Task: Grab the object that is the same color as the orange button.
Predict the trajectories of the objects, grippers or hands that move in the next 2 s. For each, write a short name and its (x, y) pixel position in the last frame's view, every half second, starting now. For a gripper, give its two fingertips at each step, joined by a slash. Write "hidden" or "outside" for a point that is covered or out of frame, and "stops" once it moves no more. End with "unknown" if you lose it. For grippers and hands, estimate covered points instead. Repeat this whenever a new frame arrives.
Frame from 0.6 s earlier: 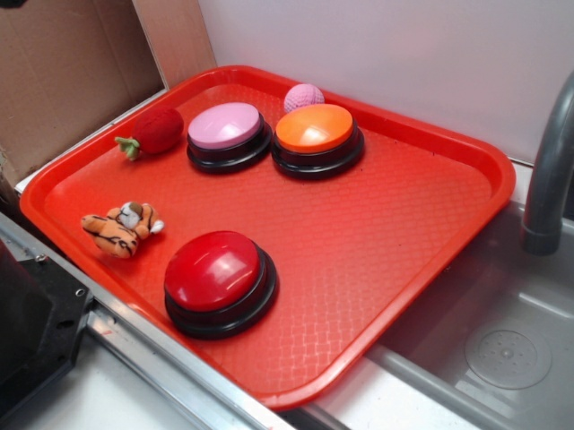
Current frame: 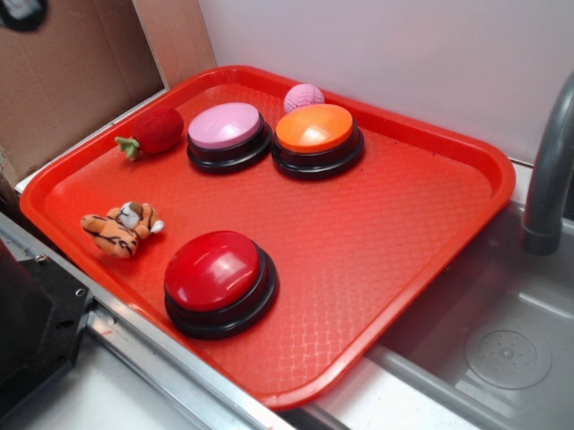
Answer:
robot's right gripper: (1, 12)/(51, 25) (87, 104)/(138, 116) (104, 166)/(155, 182) (114, 203)/(166, 225) (125, 217)/(170, 237)

